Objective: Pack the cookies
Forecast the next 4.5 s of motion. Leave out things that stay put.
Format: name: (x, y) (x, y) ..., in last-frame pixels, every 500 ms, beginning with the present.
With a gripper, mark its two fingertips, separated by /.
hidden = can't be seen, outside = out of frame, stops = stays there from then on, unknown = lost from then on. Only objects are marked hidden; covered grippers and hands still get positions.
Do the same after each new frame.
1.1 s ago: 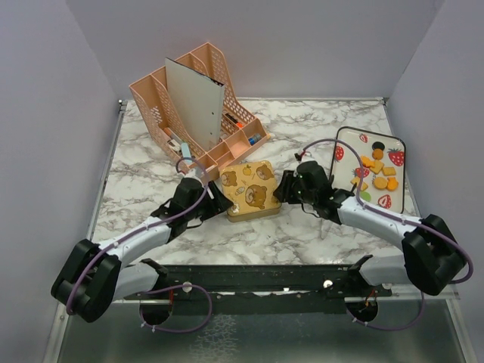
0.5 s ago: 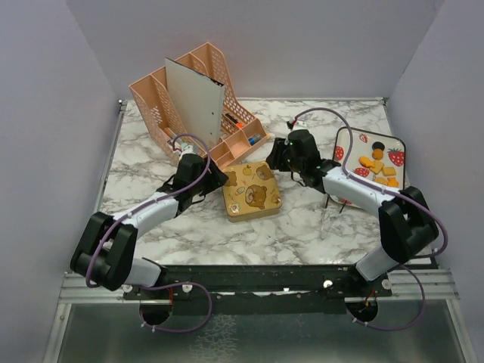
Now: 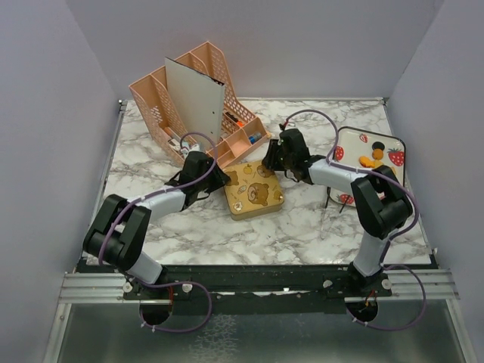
yellow bear-print cookie tin: (253, 190) (259, 197) (260, 210) stops
robot's left gripper: (222, 181)/(228, 178) (231, 188)/(235, 186) (221, 193)/(228, 190) (221, 194)/(228, 192) (222, 193)/(228, 191) (219, 193)/(227, 191) (191, 180)/(213, 174) (154, 176)/(181, 167) (130, 188)/(158, 179) (127, 190)/(155, 181)
robot's right gripper: (263, 163)/(270, 163) (273, 171)/(278, 172) (277, 185)/(285, 185) (286, 198)/(294, 197) (288, 221)/(295, 220) (287, 221)/(292, 221) (304, 192)/(317, 194) (340, 171)/(366, 178) (364, 172)/(395, 182) (368, 175)/(398, 185)

